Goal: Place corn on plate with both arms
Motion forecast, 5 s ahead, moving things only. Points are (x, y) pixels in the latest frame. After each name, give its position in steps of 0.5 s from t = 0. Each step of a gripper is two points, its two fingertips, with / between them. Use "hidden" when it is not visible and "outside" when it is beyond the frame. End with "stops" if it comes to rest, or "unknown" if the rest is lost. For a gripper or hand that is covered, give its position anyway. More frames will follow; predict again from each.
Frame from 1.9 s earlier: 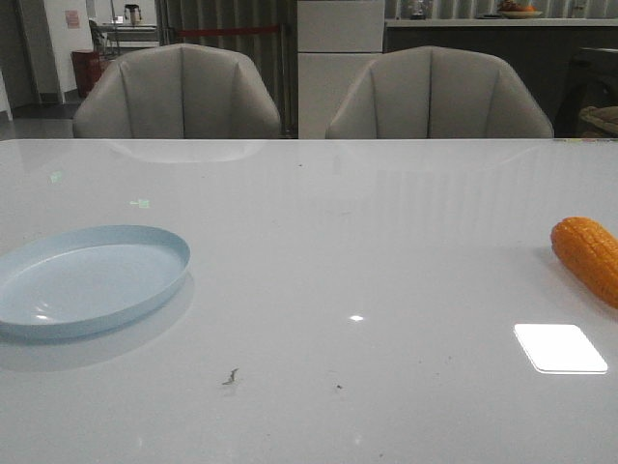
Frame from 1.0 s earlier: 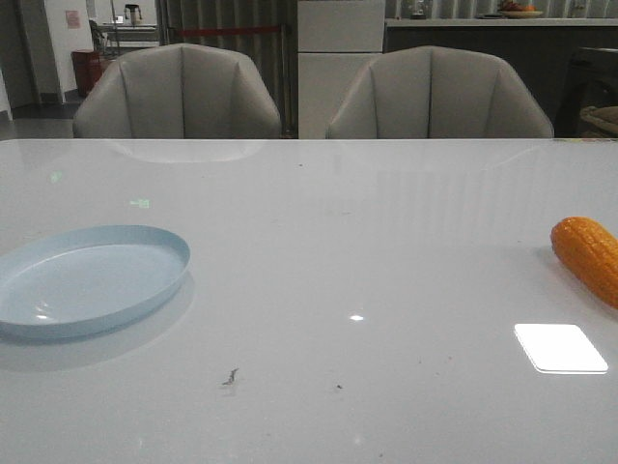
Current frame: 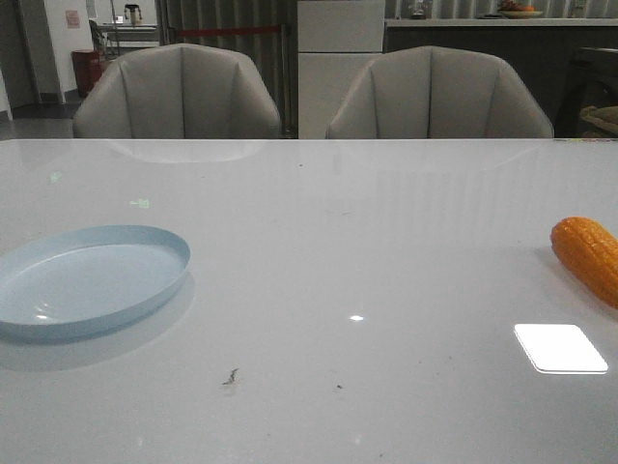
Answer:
light blue plate: (87, 280) (87, 280) (87, 280) (87, 280) (87, 280) (85, 273) (160, 163) (290, 144) (320, 263) (311, 276) (311, 276)
robot's left gripper: outside outside outside outside outside/(7, 287) outside (63, 153)/(73, 148) (209, 164)/(219, 158) (234, 261)/(245, 257) (220, 227)/(245, 221) outside

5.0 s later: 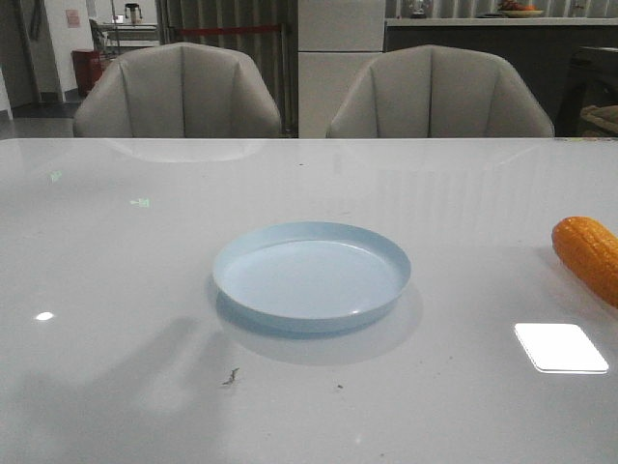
orange corn cob: (597, 262) (597, 262) (597, 262) (597, 262) (597, 262) (597, 262) (597, 262) (597, 262) (519, 187) (332, 229) (320, 269)
robot's right gripper: outside outside outside outside outside (605, 121)/outside (575, 234)/outside (570, 261)/outside (478, 180)/(519, 175) (286, 231)/(327, 217) (263, 244)/(317, 226)

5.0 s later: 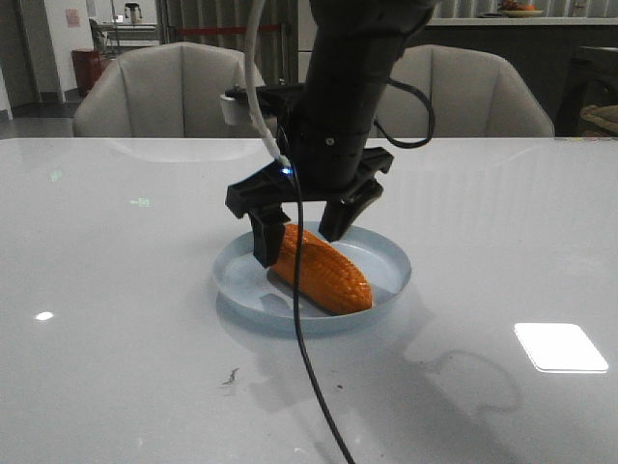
robot's right gripper: (264, 245)/(318, 227) outside outside outside outside stops

